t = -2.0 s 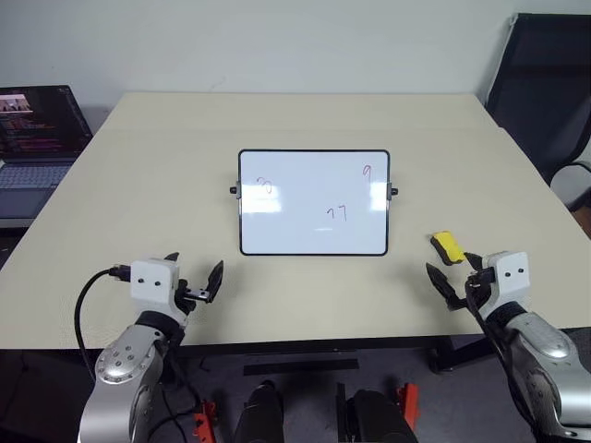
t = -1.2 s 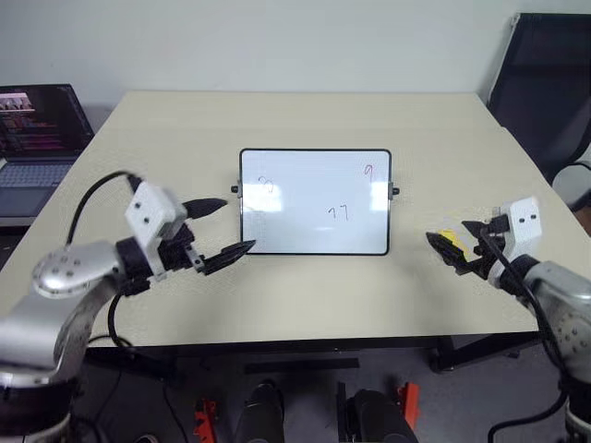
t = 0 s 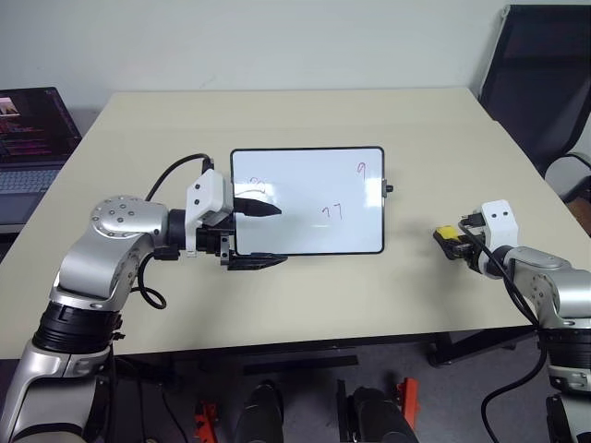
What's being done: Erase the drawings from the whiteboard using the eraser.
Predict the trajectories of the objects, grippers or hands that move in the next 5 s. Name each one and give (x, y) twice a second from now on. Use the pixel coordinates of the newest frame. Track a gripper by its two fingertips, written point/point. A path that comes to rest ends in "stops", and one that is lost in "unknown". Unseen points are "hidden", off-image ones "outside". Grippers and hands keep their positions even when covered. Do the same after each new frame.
yellow and black eraser: (450, 242) (430, 238) (381, 197) (367, 164) (366, 185) (360, 170) (362, 169) (365, 185) (357, 217) (341, 218) (333, 207)
left gripper: (282, 212)/(288, 258) (260, 205)/(274, 245) (261, 194)/(277, 231) (272, 179)/(288, 216) (270, 182)/(288, 219) (268, 182)/(285, 219) (264, 184)/(284, 220) (247, 192)/(270, 226) (234, 206)/(260, 238) (238, 221)/(263, 254) (244, 221)/(268, 253)
right gripper: (439, 241)/(459, 233) (419, 237)/(439, 229) (372, 202)/(390, 188) (360, 170)/(375, 156) (361, 191)/(374, 177) (354, 175)/(368, 162) (356, 175)/(369, 161) (358, 191)/(372, 177) (348, 224)/(363, 209) (334, 226)/(347, 210) (328, 215)/(336, 198)

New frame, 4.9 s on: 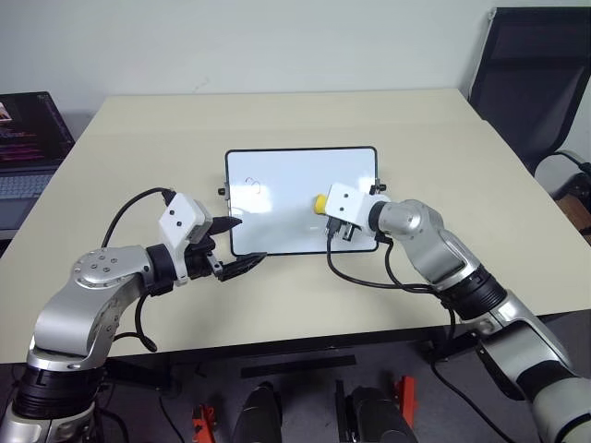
yellow and black eraser: (331, 208) (338, 202) (346, 195) (334, 217) (307, 211) (282, 194) (253, 175) (246, 179) hidden (250, 186) hidden
left gripper: (243, 221)/(268, 253) (247, 221)/(271, 254) (248, 221)/(272, 254) (199, 220)/(234, 241) (171, 219)/(213, 235) (163, 210)/(206, 225) (155, 208)/(199, 220) (155, 210)/(199, 221) (160, 208)/(203, 221) (167, 205)/(209, 220) (170, 206)/(212, 220)
right gripper: (327, 216)/(335, 199) (334, 211)/(341, 194) (343, 204)/(349, 186) (327, 224)/(338, 208) (299, 218)/(312, 201) (276, 202)/(288, 185) (250, 184)/(257, 166) (244, 187)/(249, 170) (248, 189)/(252, 172) (249, 193)/(252, 175) (252, 192)/(254, 175)

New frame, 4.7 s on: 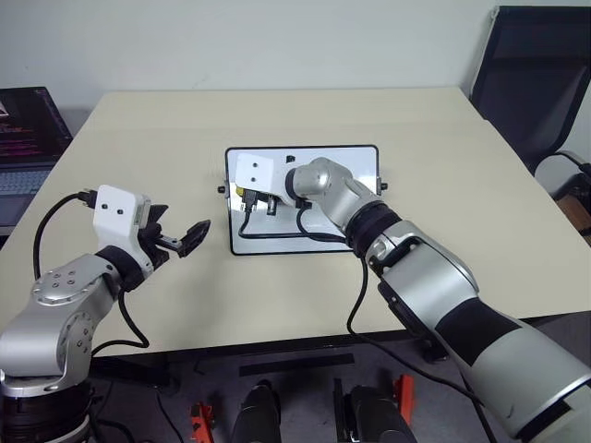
yellow and black eraser: (253, 186) hidden hidden hidden hidden hidden hidden (247, 178) (294, 204) (364, 241) (418, 248)
left gripper: (169, 206)/(211, 220) (171, 206)/(213, 220) (174, 207)/(216, 221) (175, 209)/(216, 223) (175, 210)/(216, 225) (174, 211)/(216, 225) (174, 211)/(215, 225) (174, 211)/(215, 225) (206, 207)/(242, 230) (263, 205)/(288, 239) (317, 218)/(326, 261)
right gripper: (251, 195)/(254, 177) (253, 191)/(255, 173) (255, 186)/(256, 169) (251, 192)/(251, 175) (248, 189)/(249, 171) (248, 181)/(249, 164) (242, 191)/(241, 174) (244, 186)/(242, 168) (289, 212)/(294, 195) (357, 246)/(372, 231) (408, 250)/(426, 238)

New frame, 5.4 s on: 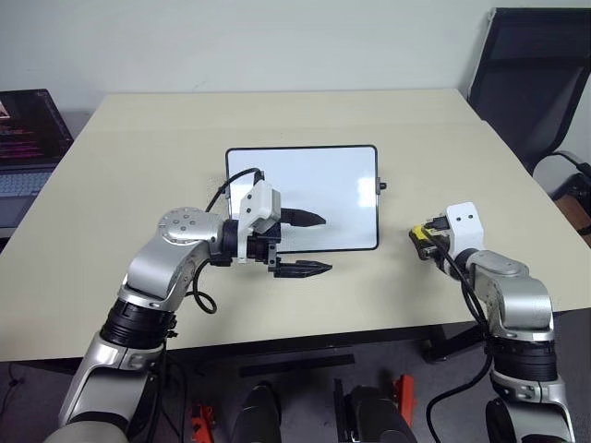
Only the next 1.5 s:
left gripper: (326, 221)/(332, 267) (305, 216)/(320, 256) (213, 226)/(251, 242) (125, 256)/(179, 248)
right gripper: (413, 241)/(431, 232) (412, 237)/(440, 232) (412, 240)/(447, 239) (410, 252)/(446, 244)

